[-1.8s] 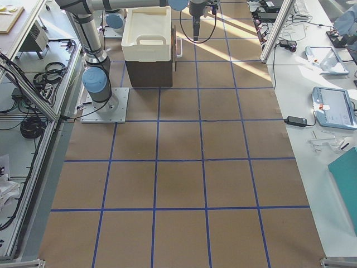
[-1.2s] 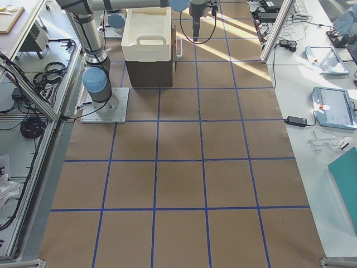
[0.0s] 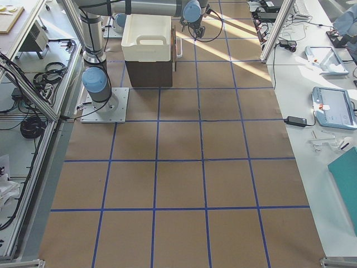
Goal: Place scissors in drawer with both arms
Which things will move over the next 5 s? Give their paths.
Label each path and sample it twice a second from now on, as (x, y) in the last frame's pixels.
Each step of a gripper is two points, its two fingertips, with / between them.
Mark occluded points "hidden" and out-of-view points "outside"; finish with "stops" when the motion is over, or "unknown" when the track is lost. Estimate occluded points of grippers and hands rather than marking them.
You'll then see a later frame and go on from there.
wooden drawer with white handle: (161, 50) (161, 50) (161, 50) (161, 50) (161, 50) (161, 50) (162, 50) (165, 50) (171, 50) (177, 50) (182, 50)
robot's left gripper: outside outside outside (208, 1)/(198, 3) (208, 6)/(198, 7) (208, 8)/(198, 9) (207, 9)/(199, 10) (206, 10)/(201, 10) (208, 7)/(203, 8) (211, 3)/(207, 3) (213, 2)/(208, 2)
robot's right gripper: (183, 33)/(196, 41) (184, 41)/(197, 45) (182, 46)/(195, 49) (181, 47)/(194, 50) (181, 45)/(193, 48) (179, 46)/(192, 49) (180, 48)/(191, 51) (185, 49)/(195, 51) (193, 49)/(203, 50) (196, 49)/(207, 50) (200, 49)/(211, 49)

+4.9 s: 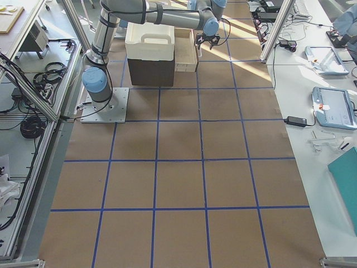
orange-handled scissors: hidden hidden hidden hidden hidden (199, 28) (194, 32) (187, 37) (185, 40) (184, 42) (184, 45)
robot's left gripper: (213, 2)/(208, 2) (213, 3)/(209, 4) (213, 5)/(208, 6) (211, 7)/(206, 8) (209, 10)/(204, 11) (203, 21)/(197, 21) (196, 30)/(190, 30) (189, 38)/(184, 38) (187, 41)/(181, 41) stops
robot's right gripper: (200, 49)/(211, 49) (202, 49)/(214, 49) (204, 49)/(215, 49) (206, 49)/(218, 48) (208, 41)/(223, 40) (199, 31)/(213, 36) (186, 28)/(195, 37) (185, 28)/(190, 39) (186, 28)/(187, 39) stops

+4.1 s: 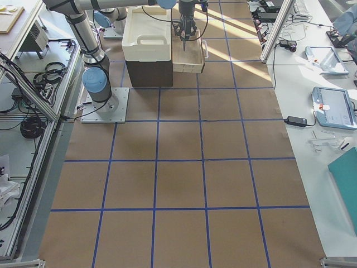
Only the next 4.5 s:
robot's left gripper: (187, 42)/(181, 42) (187, 43)/(181, 42) (191, 40)/(180, 40) (192, 30)/(180, 32) (197, 9)/(186, 14) outside/(191, 1) outside outside stops

